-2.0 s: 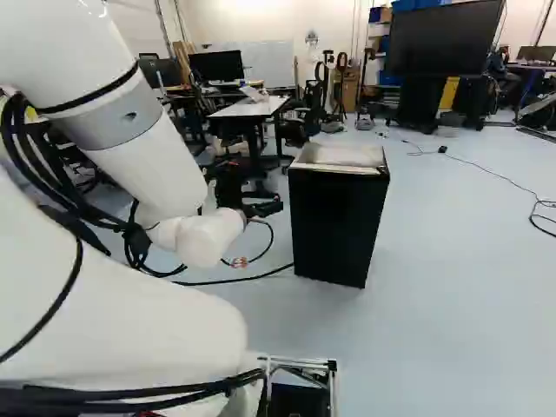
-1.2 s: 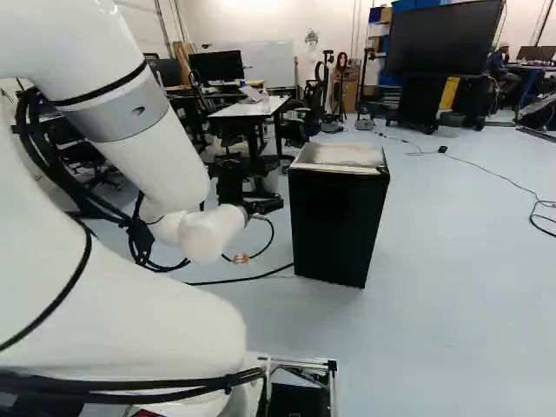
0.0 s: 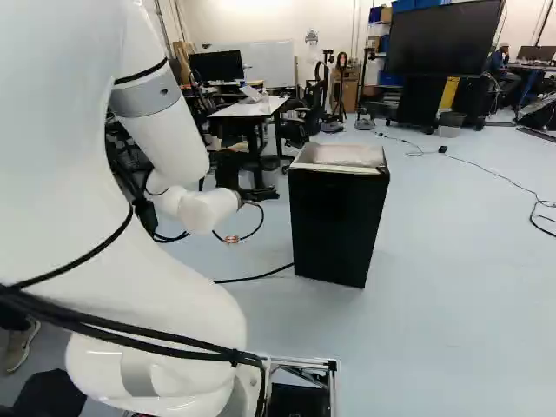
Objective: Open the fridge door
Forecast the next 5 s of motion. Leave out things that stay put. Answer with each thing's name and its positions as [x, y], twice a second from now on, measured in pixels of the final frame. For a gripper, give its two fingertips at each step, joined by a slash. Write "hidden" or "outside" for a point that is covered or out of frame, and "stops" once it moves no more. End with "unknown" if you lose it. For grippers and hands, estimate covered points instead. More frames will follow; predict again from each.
robot's right gripper: [237, 186]/[272, 190] [235, 182]/[268, 188] [233, 179]/[265, 187] [231, 178]/[263, 189] [231, 179]/[260, 192] [232, 183]/[258, 197] [230, 180]/[254, 195] [232, 173]/[254, 189] [243, 169]/[264, 186] [256, 167]/[276, 184] [266, 164]/[284, 182]

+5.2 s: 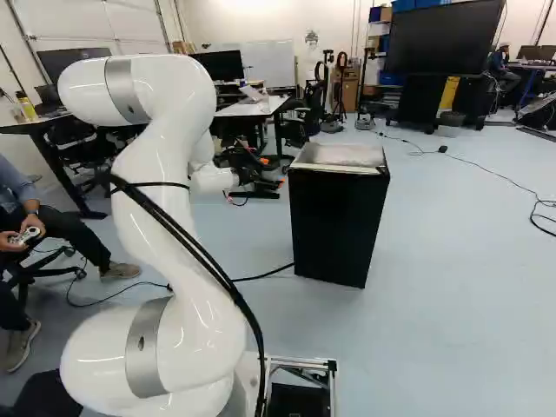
robot's right gripper: [269, 163]/[286, 181] [273, 164]/[290, 182] [278, 165]/[294, 184] [281, 165]/[297, 184] [280, 168]/[298, 181] [280, 168]/[299, 181] [284, 168]/[302, 181] [288, 168]/[306, 181] [291, 169]/[309, 183] [292, 171]/[310, 185] [295, 176]/[311, 192]

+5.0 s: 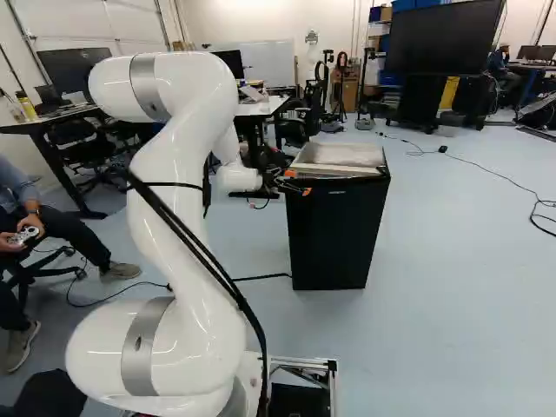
black mini fridge door: [334, 232] [336, 235] [336, 241] [339, 248] [343, 254] [354, 260] [362, 263] [364, 264] [373, 268] [388, 270] [401, 272]
robot's right gripper: [295, 176]/[311, 192] [301, 183]/[315, 201] [311, 188]/[323, 209] [319, 197]/[330, 220] [331, 209]/[339, 236] [345, 221]/[349, 252] [357, 229]/[358, 262] [365, 228]/[365, 261] [385, 228]/[380, 262] [405, 228]/[398, 263] [426, 228]/[415, 263]

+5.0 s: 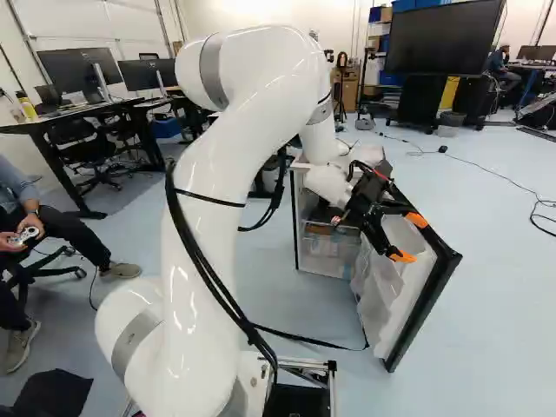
robot's right gripper: [426, 228]/[415, 263] [439, 228]/[426, 264] [421, 223]/[418, 258] [399, 215]/[407, 248] [380, 210]/[395, 240] [377, 208]/[393, 237] [367, 200]/[387, 228] [350, 191]/[374, 215] [323, 184]/[353, 202] [291, 183]/[324, 195] [266, 188]/[302, 195]

